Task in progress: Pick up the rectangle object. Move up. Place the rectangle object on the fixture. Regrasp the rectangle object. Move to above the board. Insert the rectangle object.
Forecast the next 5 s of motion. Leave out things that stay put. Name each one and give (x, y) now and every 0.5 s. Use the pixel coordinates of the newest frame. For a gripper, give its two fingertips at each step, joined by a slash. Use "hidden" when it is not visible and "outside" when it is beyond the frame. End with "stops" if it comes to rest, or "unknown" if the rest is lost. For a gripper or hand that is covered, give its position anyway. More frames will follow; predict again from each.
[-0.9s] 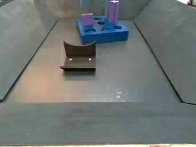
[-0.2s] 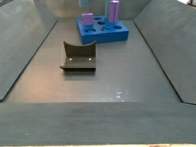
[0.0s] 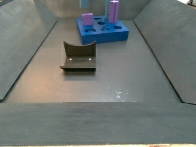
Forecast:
gray-blue rectangular block: (84, 1) (86, 5) (86, 7) (85, 9) (85, 9) (87, 10) (86, 10) (86, 11) (87, 13) (90, 15) (92, 17)
blue board with holes: (102, 29) (102, 29) (102, 29) (102, 29) (102, 29) (102, 29) (102, 29) (102, 29) (103, 29) (106, 29) (109, 29)
purple rectangular block: (88, 19) (88, 19) (88, 19) (88, 19) (88, 19) (88, 19) (88, 19) (88, 19) (89, 19) (92, 19) (95, 19)
purple star peg: (114, 12) (114, 12) (114, 12) (114, 12) (114, 12) (114, 12) (114, 12) (114, 12) (115, 12) (118, 12) (121, 12)
slender gray-blue peg: (107, 9) (107, 9) (107, 9) (107, 9) (107, 9) (107, 9) (107, 9) (107, 9) (108, 9) (111, 9) (114, 9)
gripper: outside (82, 3)/(89, 3) (81, 5)/(88, 5) (80, 7)/(87, 6) (81, 8)/(88, 8) (82, 7)/(89, 7) (82, 8)/(89, 8) (81, 8)/(88, 8) (84, 11)/(90, 11) (87, 16)/(93, 16) (89, 16)/(95, 16)

